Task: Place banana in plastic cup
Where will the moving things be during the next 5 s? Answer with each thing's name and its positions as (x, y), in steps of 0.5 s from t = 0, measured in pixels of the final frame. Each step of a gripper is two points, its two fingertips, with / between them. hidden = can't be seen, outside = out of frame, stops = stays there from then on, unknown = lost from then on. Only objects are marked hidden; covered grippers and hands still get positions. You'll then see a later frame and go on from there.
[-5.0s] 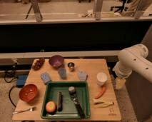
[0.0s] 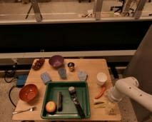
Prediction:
banana peel: (103, 104) (101, 102) (99, 100) (98, 98) (96, 96) (94, 94) (92, 92) (91, 91) (89, 89) (87, 87) (86, 85)
robot's right gripper: (106, 110)/(104, 93) (105, 111)/(103, 94) (105, 110)/(103, 95) (104, 109)/(103, 97) (104, 104)/(104, 101) (104, 103)/(104, 101) (104, 100)/(104, 98) (101, 96)/(100, 93) (96, 92)/(96, 90) (92, 90)/(92, 87) (89, 87)/(88, 84)

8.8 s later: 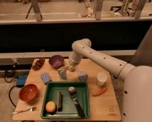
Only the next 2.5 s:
banana peel: (66, 69) (65, 69) (64, 68) (63, 68) (62, 69) (62, 69)
robot's right gripper: (69, 70)/(69, 68) (68, 69)/(68, 68) (68, 69)/(67, 68) (67, 68)/(67, 68) (64, 69)/(64, 68) (64, 73)/(62, 65)

